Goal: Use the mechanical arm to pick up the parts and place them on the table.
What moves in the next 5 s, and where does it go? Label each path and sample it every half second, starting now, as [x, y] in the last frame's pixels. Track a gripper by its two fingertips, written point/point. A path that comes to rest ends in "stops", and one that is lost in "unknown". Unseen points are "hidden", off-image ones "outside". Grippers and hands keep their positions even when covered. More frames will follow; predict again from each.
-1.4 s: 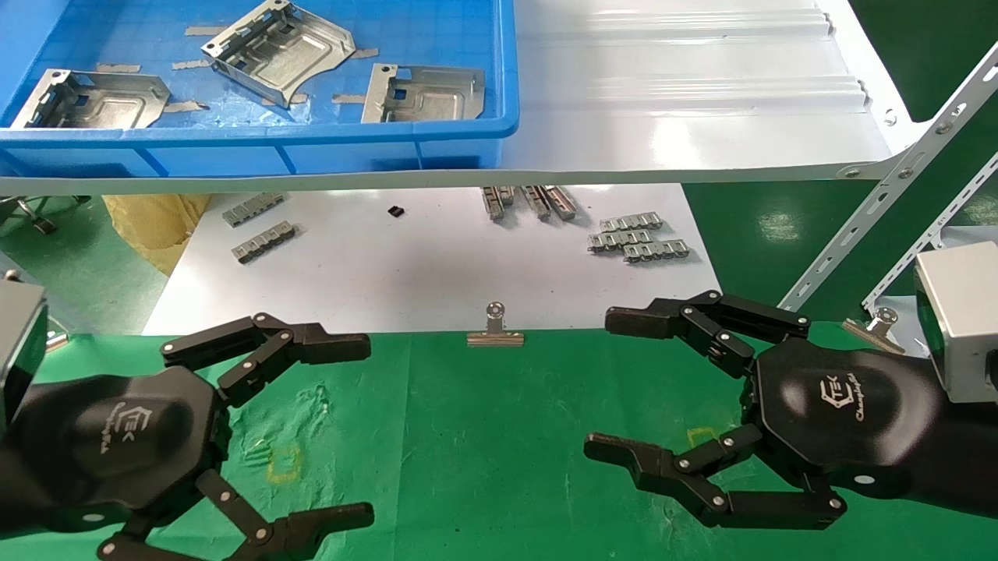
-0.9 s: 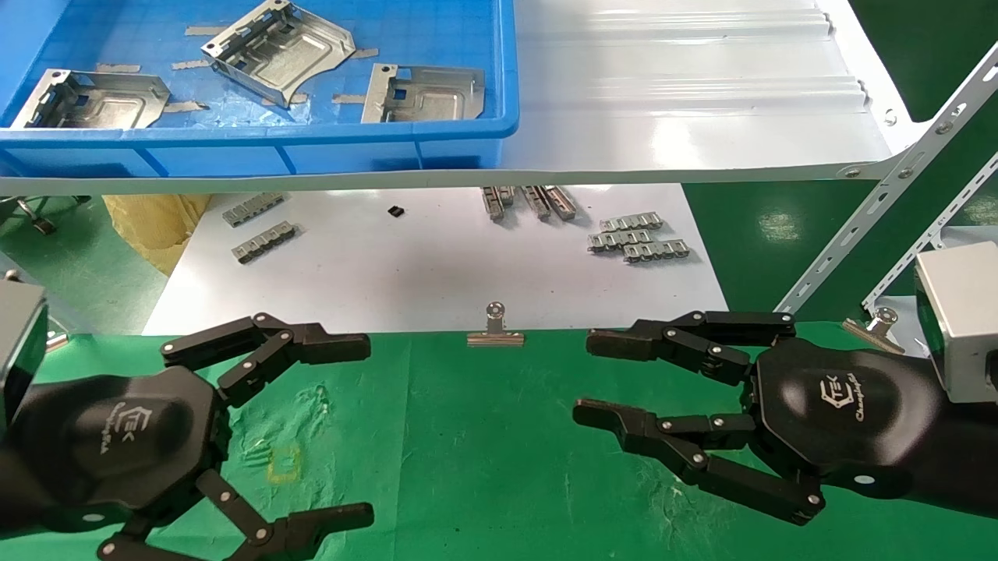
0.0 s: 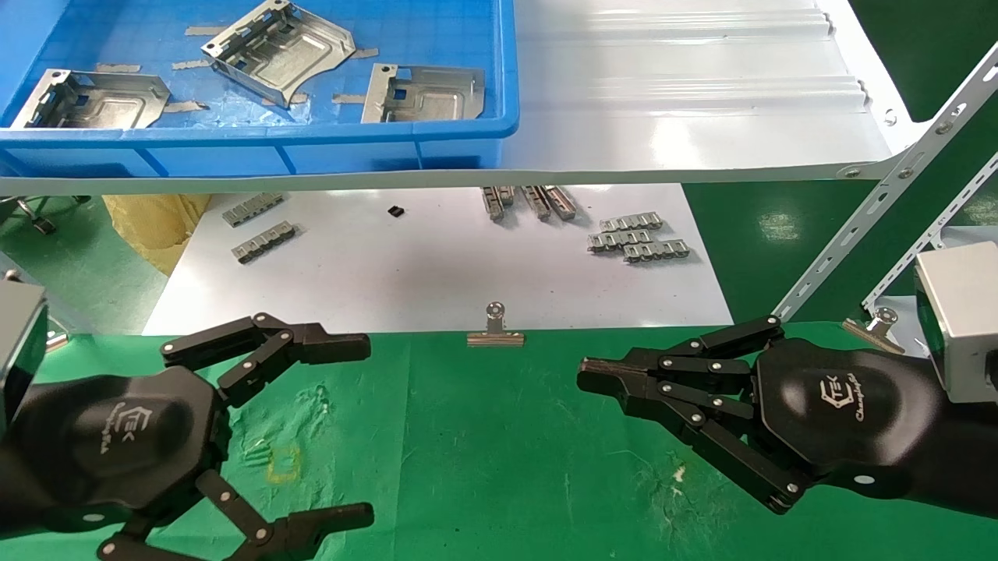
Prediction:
silver metal bracket: [279, 51] [279, 51] [279, 51] [279, 51] [279, 51] [270, 47] [272, 33] [283, 12] [293, 69] [300, 242] [307, 414]
robot's left gripper: [353, 507]/[351, 368] [353, 507]/[351, 368] [355, 413]/[346, 288] [319, 44]/outside [277, 38]/outside [249, 36]/[201, 10] [229, 24]/[207, 13] outside outside [374, 169]/[371, 154] [312, 389]/[313, 377]
robot's right gripper: [580, 374]/[581, 366] [580, 374]/[581, 367] [580, 374]/[581, 367] [580, 375]/[581, 366] [580, 391]/[585, 351] [588, 425]/[600, 326] [599, 449]/[614, 312] stops

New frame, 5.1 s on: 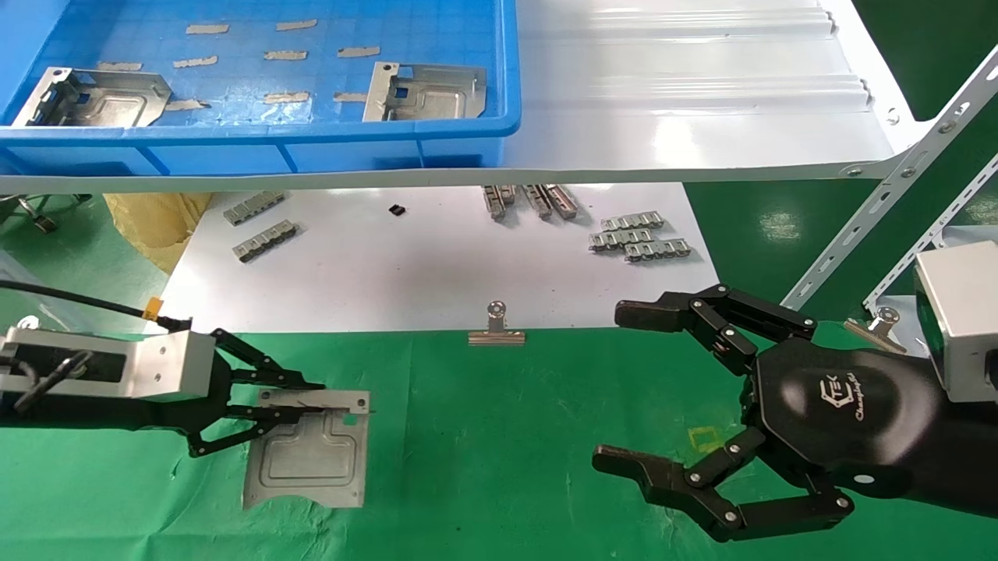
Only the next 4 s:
silver metal bracket: [309, 449] [300, 453] [292, 457] stops
robot's left gripper: [303, 402]/[304, 390] [286, 426]/[287, 414] [315, 426]/[314, 400] [323, 433]/[319, 380] [339, 436]/[332, 360] [352, 438]/[343, 348] [357, 455]/[349, 348] [353, 504]/[352, 367] [352, 517]/[352, 373]

